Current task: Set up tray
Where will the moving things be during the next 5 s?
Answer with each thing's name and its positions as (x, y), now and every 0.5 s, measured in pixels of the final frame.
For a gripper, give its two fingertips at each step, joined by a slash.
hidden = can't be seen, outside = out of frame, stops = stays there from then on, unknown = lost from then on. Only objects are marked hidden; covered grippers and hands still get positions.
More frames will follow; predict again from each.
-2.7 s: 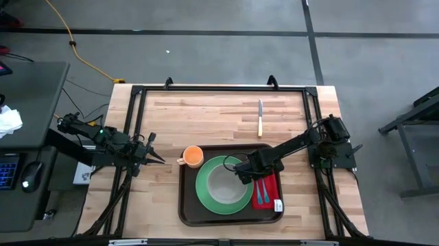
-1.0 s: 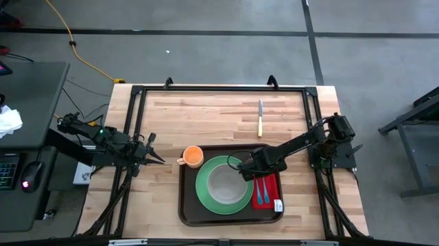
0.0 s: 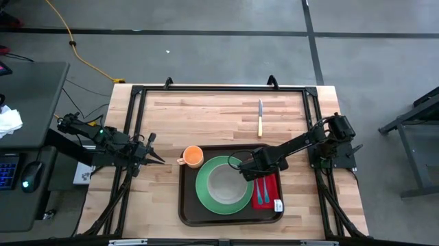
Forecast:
robot's right gripper: (262, 173)/(265, 172) (263, 169)/(267, 168) (264, 140)/(267, 139) (255, 122)/(259, 121) (256, 122)/(259, 121) (258, 126)/(262, 125) (257, 121)/(260, 120) (254, 120)/(257, 119) (256, 116)/(260, 115) (256, 120)/(260, 119) (256, 122)/(260, 120)

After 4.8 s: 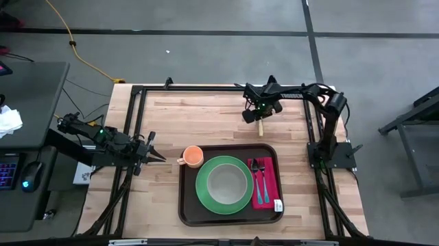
knife with cream handle: (260, 118) (261, 118) (261, 118) (262, 118) (265, 118) (268, 126) (270, 134) (272, 146) (272, 160) (270, 173) (269, 173)
robot's right gripper: (256, 120)/(260, 119) (257, 121)/(260, 120) (258, 121)/(260, 120) (258, 122)/(258, 122) (262, 120)/(262, 120) (267, 128)/(267, 128) (268, 134)/(269, 134) (271, 145)/(272, 145) (272, 160)/(274, 160) (269, 172)/(271, 172) (267, 172)/(268, 172)

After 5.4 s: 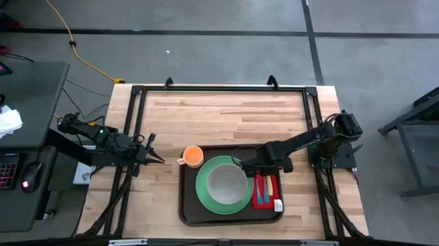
robot's right gripper: (266, 173)/(268, 173) (268, 171)/(270, 171) (267, 173)/(268, 173) (267, 175)/(268, 175) (268, 179)/(270, 179) (268, 179)/(269, 179) (267, 179)/(269, 179) (267, 180)/(270, 180) (266, 171)/(268, 170) (267, 156)/(268, 155) (275, 145)/(276, 144)

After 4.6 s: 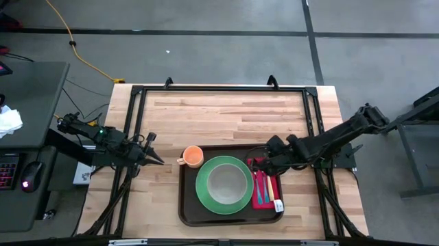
robot's left gripper: (164, 163)/(163, 165) (165, 160)/(164, 163) (162, 166)/(161, 168) (159, 169)/(158, 172) (157, 170)/(156, 173) (158, 171)/(157, 173) (164, 168)/(163, 171) (166, 165)/(165, 167) (165, 164)/(164, 167) (166, 164)/(165, 166) (170, 155)/(169, 157)
robot's right gripper: (270, 154)/(271, 153) (276, 142)/(277, 141) (284, 137)/(285, 136) (285, 141)/(286, 140) (284, 146)/(284, 145) (288, 141)/(288, 139) (288, 139)/(288, 138) (288, 138)/(289, 137) (279, 148)/(278, 147) (276, 145)/(276, 144) (275, 140)/(275, 138)

